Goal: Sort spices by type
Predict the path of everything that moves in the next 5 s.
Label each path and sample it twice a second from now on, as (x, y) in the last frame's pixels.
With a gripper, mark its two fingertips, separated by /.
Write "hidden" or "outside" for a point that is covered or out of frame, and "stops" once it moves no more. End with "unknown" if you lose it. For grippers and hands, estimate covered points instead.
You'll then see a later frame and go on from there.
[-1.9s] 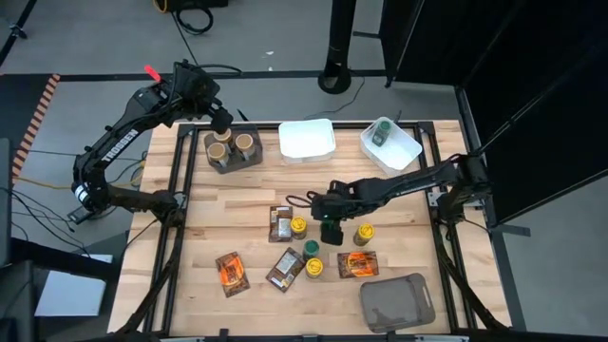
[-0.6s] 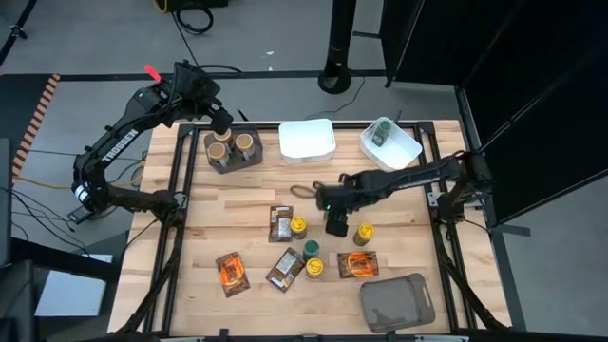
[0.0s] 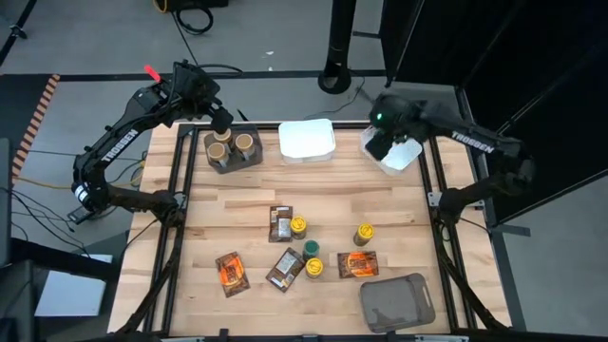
robot's right gripper: (378, 141)/(388, 132) (392, 136)/(401, 129) (388, 143)/(397, 137) (384, 144)/(400, 133) (388, 124)/(403, 114) (371, 190)/(376, 175) (366, 229)/(367, 211) (362, 243)/(363, 221) (363, 242)/(364, 221) (362, 239)/(362, 225) (356, 219)/(356, 205)

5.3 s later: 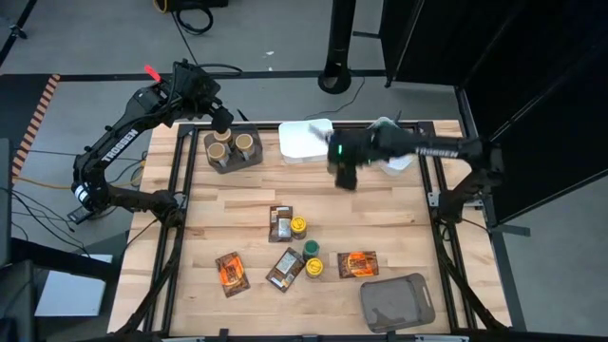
robot's left gripper: (210, 96)/(227, 110) (210, 96)/(227, 110) (210, 96)/(227, 110) (209, 96)/(226, 110) (209, 96)/(226, 110) (209, 95)/(226, 109) (211, 108)/(226, 122) stops
robot's right gripper: (337, 169)/(341, 156) (318, 128)/(322, 116) (320, 134)/(322, 123) (319, 140)/(321, 129) (316, 137)/(318, 117) (310, 149)/(310, 129) (299, 209)/(291, 187) (296, 228)/(284, 208) (300, 233)/(288, 214) (302, 235)/(289, 218) (297, 231)/(289, 221)

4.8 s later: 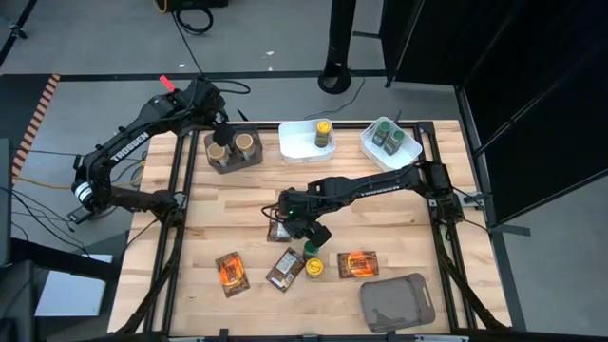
yellow-lidded spice jar: (298, 228) hidden hidden hidden (319, 240) (322, 237) (329, 232) (327, 229) hidden (289, 127) (289, 127)
green-lidded spice jar: (311, 250) (311, 250) (316, 254) (323, 260) stops
robot's right gripper: (298, 233)/(288, 220) (296, 231)/(290, 222) (305, 236)/(296, 220) (315, 234)/(315, 217) (303, 232)/(308, 215) (309, 239)/(315, 223) (313, 234)/(319, 221) (298, 212)/(304, 202) (273, 135)/(283, 127) (281, 118)/(293, 113) (282, 124)/(293, 120)

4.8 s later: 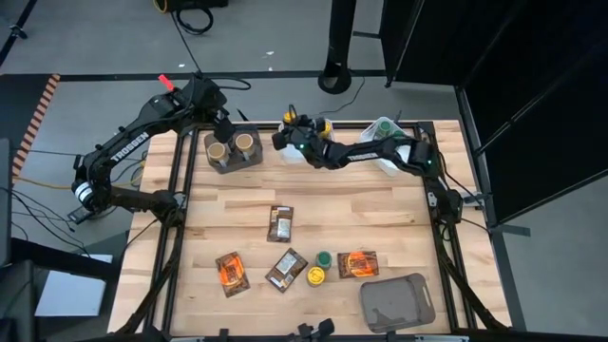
robot's right gripper: (284, 120)/(295, 116) (281, 122)/(292, 118) (278, 123)/(295, 117) (278, 118)/(293, 111) (295, 189)/(298, 171) (317, 266)/(312, 246) (325, 271)/(318, 248) (324, 272)/(318, 251) (324, 262)/(322, 249) (338, 204)/(339, 191) (391, 160)/(400, 152)

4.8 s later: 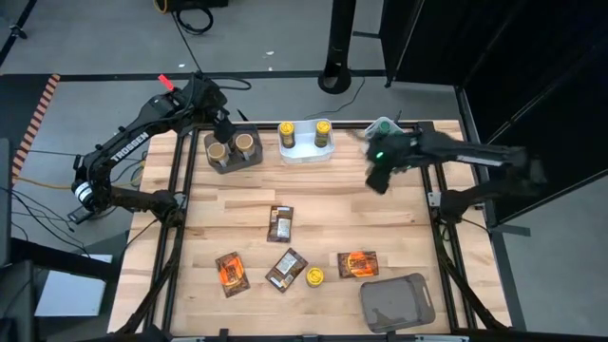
yellow-lidded spice jar: (314, 276) (314, 276) (314, 276) (314, 276) (314, 276) (314, 276) (314, 276) (314, 276) (313, 274) (311, 267) (311, 209)
robot's right gripper: (372, 172)/(378, 162) (395, 154)/(405, 147) (392, 159)/(401, 152) (389, 159)/(406, 148) (385, 143)/(399, 133) (328, 223)/(327, 204) (316, 279)/(310, 254) (311, 288)/(307, 262) (310, 288)/(308, 265) (308, 277)/(308, 263) (307, 218)/(311, 205)

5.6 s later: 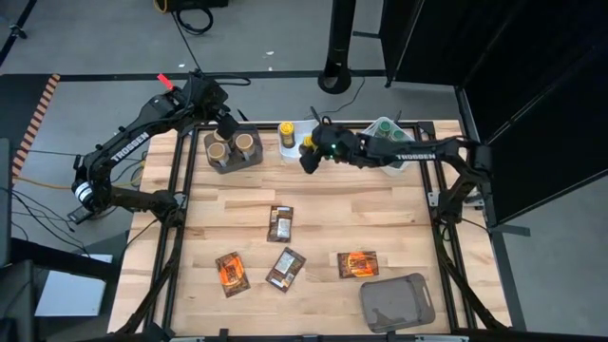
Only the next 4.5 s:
orange and brown spice box: (358, 264) (358, 264) (358, 264) (358, 264) (358, 264) (358, 264) (358, 264) (358, 264) (356, 253) (374, 259)
robot's right gripper: (301, 146)/(310, 138) (293, 144)/(301, 135) (297, 143)/(305, 136) (293, 142)/(307, 130) (311, 165)/(313, 147) (348, 241)/(348, 222) (348, 269)/(347, 248) (350, 270)/(352, 251) (347, 255)/(347, 253) (357, 248)/(358, 247)

